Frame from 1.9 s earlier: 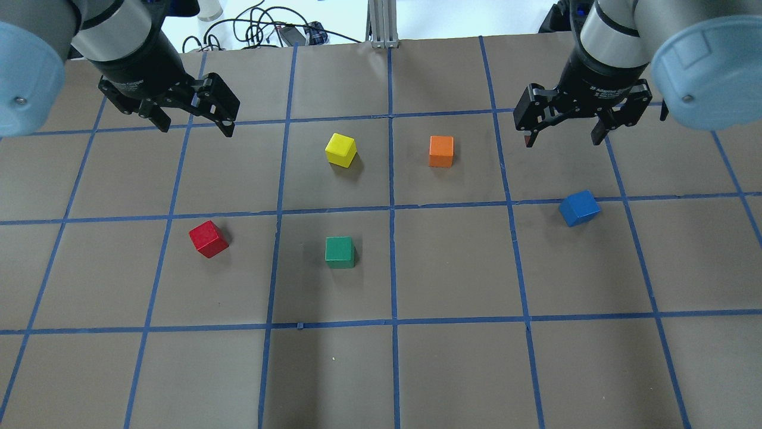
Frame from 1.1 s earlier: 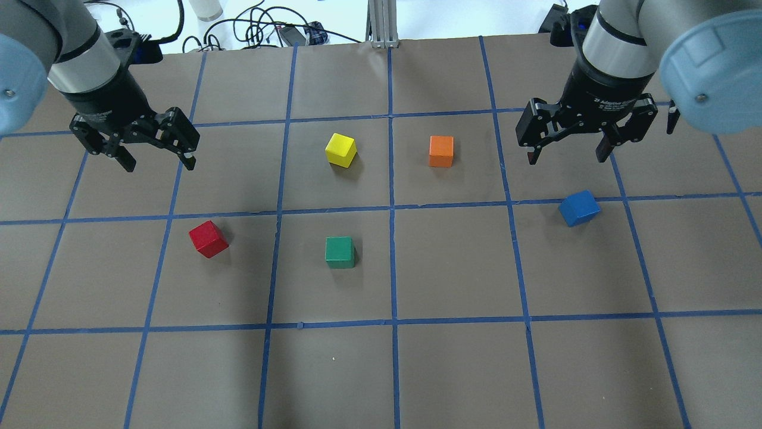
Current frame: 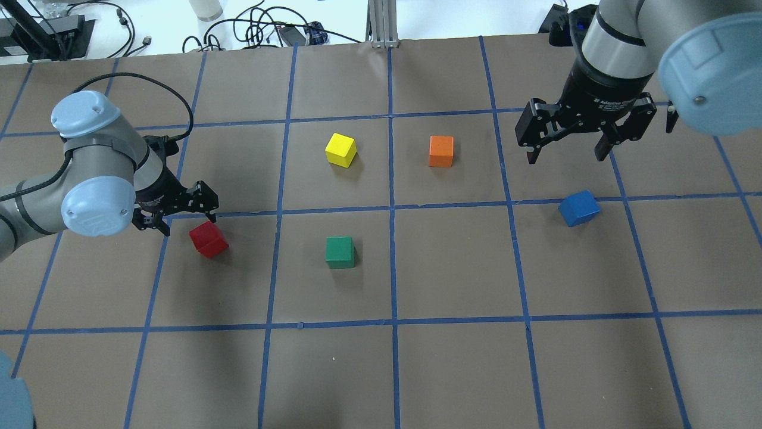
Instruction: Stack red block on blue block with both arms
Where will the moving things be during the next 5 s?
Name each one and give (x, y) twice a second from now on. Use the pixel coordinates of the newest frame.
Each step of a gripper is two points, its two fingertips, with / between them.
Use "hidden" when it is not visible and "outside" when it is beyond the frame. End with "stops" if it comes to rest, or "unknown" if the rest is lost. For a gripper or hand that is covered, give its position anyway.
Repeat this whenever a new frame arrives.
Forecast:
red block: (208, 238) (209, 237) (216, 227) (295, 203) (355, 191) (382, 193) (388, 192) stops
robot's left gripper: (170, 232)/(213, 220) (183, 244)/(221, 232) (201, 228)/(225, 222) (277, 189)/(303, 189) (351, 191)/(376, 192) (370, 193)/(394, 194) (355, 169)/(396, 172) (294, 133)/(340, 132) (200, 129)/(256, 137) (178, 133)/(238, 133) (186, 135)/(246, 134)
robot's right gripper: (532, 159)/(595, 156) (532, 166)/(593, 163) (531, 169)/(592, 166) (531, 170)/(592, 168) (530, 176)/(590, 174) (529, 170)/(589, 167) (536, 165)/(598, 162) (527, 158)/(587, 155) (460, 144)/(513, 136) (405, 161)/(452, 149) (385, 174)/(427, 160)

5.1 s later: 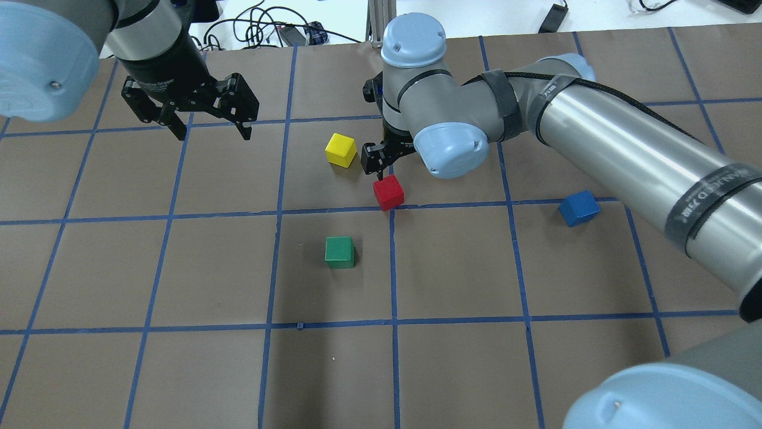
red block: (388, 192) (388, 192) (388, 192) (389, 193) (390, 194) (404, 178) (495, 161) (569, 174) (593, 184) (597, 189) (593, 193)
robot's right gripper: (383, 175)/(425, 162) (376, 187)/(416, 173) (375, 193)/(414, 180) (373, 198)/(411, 186) (377, 200)/(406, 191) (389, 185)/(413, 177) (488, 157)/(516, 153) (559, 177)/(586, 171) (589, 191)/(613, 182) (590, 194)/(613, 186) (586, 199)/(609, 190)

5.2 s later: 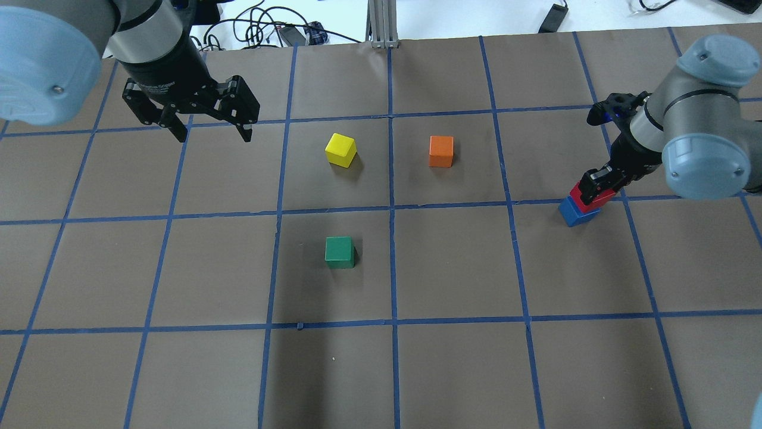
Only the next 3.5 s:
robot's right gripper: (586, 200)/(609, 192) (585, 201)/(608, 193) (584, 204)/(607, 195) (580, 201)/(619, 188) (589, 188)/(633, 178) (577, 153)/(632, 152) (518, 154)/(575, 153) (510, 153)/(570, 155)

